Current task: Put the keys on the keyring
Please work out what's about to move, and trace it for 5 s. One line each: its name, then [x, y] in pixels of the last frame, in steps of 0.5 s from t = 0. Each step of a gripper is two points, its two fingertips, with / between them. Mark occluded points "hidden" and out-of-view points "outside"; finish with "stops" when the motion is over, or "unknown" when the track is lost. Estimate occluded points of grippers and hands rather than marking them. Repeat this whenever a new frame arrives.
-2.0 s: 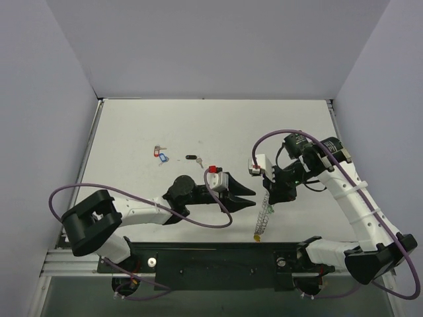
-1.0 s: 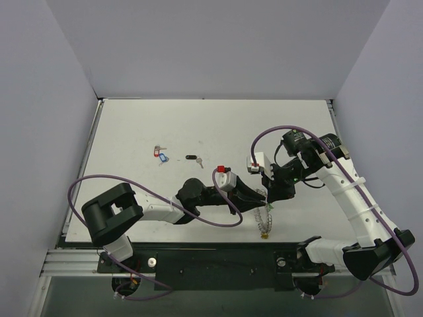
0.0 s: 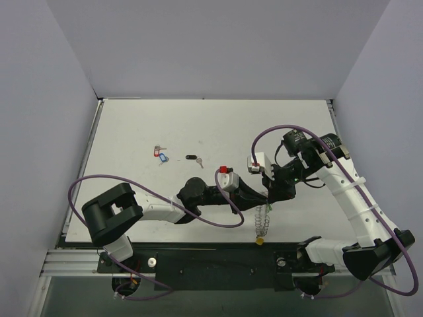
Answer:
large metal keyring with yellow tag: [262, 216] [262, 214] [248, 214] [243, 213] [242, 211] [242, 213] [242, 214] [240, 214] [239, 213] [238, 212] [237, 209]
robot's left gripper: [267, 199]/[267, 201] [267, 201]/[267, 201] [254, 203]/[254, 203] [244, 200]/[244, 200] stops
robot's right gripper: [268, 202]/[268, 200] [268, 202]/[268, 200] [269, 203]/[266, 192] [260, 217]/[256, 209] [259, 212]/[255, 204] [252, 204]/[251, 197] [249, 202]/[248, 198] [248, 202]/[247, 200] [246, 202]/[245, 200] [245, 201]/[244, 199] [243, 200]/[243, 198]

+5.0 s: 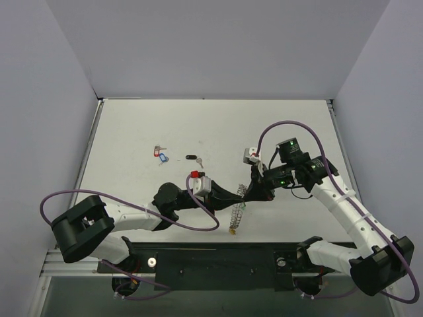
large metal keyring with yellow tag: [237, 208] [237, 209] [239, 212] [237, 212] [238, 213] [243, 214] [246, 214] [248, 214] [248, 215] [247, 215] [244, 216]
robot's left gripper: [243, 199]/[243, 199] [240, 198]/[240, 198] [240, 200]/[240, 200] [240, 200]/[240, 200] [240, 200]/[240, 200] [233, 187]/[236, 206] [246, 189]/[247, 200] [253, 197]/[254, 206] [253, 199]/[253, 204] [255, 201]/[255, 201] [248, 207]/[248, 207]
robot's right gripper: [243, 200]/[243, 198] [242, 198]/[243, 194] [245, 201]/[244, 193] [242, 203]/[242, 199] [242, 202]/[241, 200] [249, 203]/[249, 201] [255, 204]/[255, 202] [255, 204]/[256, 202] [255, 204]/[256, 202] [256, 205]/[256, 203] [258, 208]/[258, 197]

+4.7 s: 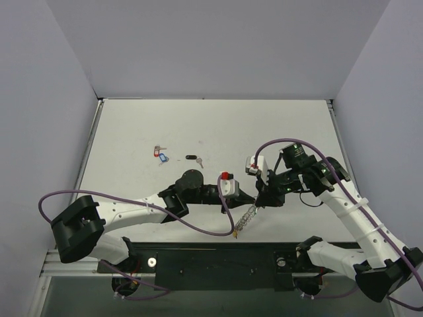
large metal keyring with yellow tag: [247, 215] [242, 217] [240, 218] [242, 218] [241, 215] [240, 216] [239, 215] [240, 208] [237, 199] [203, 173] [142, 166]
robot's left gripper: [255, 201]/[255, 201] [245, 208]/[245, 208] [243, 202]/[243, 202] [243, 204]/[243, 204] [244, 204]/[244, 204] [243, 203]/[243, 203] [243, 202]/[243, 202] [239, 201]/[239, 201] [238, 185]/[238, 185] [196, 157]/[196, 157] [130, 148]/[130, 148]
robot's right gripper: [256, 205]/[256, 203] [258, 212]/[257, 201] [253, 214]/[251, 205] [251, 209]/[249, 201] [247, 206]/[246, 201] [246, 206]/[246, 204] [244, 204]/[243, 202] [244, 202]/[244, 200] [254, 184]/[260, 172] [281, 174]/[295, 164] [276, 194]/[288, 189]

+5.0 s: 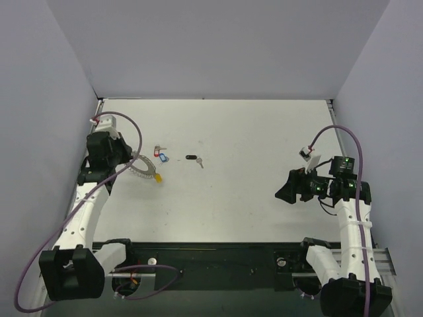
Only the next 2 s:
large metal keyring with yellow tag: [141, 166] [135, 166] [128, 177] stops
robot's left gripper: [130, 148]/[130, 148] [120, 159]/[120, 159] [124, 172]/[136, 166] [143, 139]/[162, 140] [125, 155]/[146, 158]
robot's right gripper: [276, 195]/[288, 189] [276, 193]/[288, 186] [276, 193]/[289, 187] [295, 166]/[314, 169] [303, 157]/[324, 165]

